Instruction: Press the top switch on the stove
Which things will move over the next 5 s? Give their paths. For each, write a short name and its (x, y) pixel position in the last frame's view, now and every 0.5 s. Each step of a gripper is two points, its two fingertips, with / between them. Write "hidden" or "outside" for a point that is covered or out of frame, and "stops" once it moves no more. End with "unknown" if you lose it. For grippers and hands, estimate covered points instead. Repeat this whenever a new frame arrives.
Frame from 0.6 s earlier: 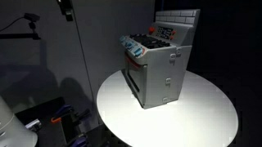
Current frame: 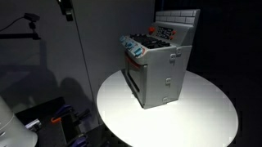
gripper: (69, 21)/(65, 15) (77, 23)/(74, 18) (96, 16)/(91, 13) (115, 15)/(110, 15) (135, 15)/(129, 17) (141, 16)/(135, 19) (141, 17)/(136, 19) (149, 18)/(144, 18) (158, 22)/(154, 22) (166, 28)/(161, 26) (168, 27)/(163, 26)

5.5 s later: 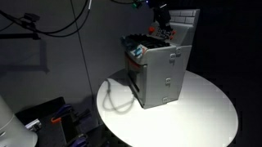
gripper: (169, 31)/(164, 29) (172, 33)/(166, 30) (174, 34)/(168, 31) (177, 34)/(171, 31) (178, 35)/(172, 32) (178, 35)/(172, 32) (178, 35)/(172, 32) (179, 35)/(173, 32) (179, 36)/(173, 33) (180, 31)/(174, 28) (171, 26)/(166, 24)

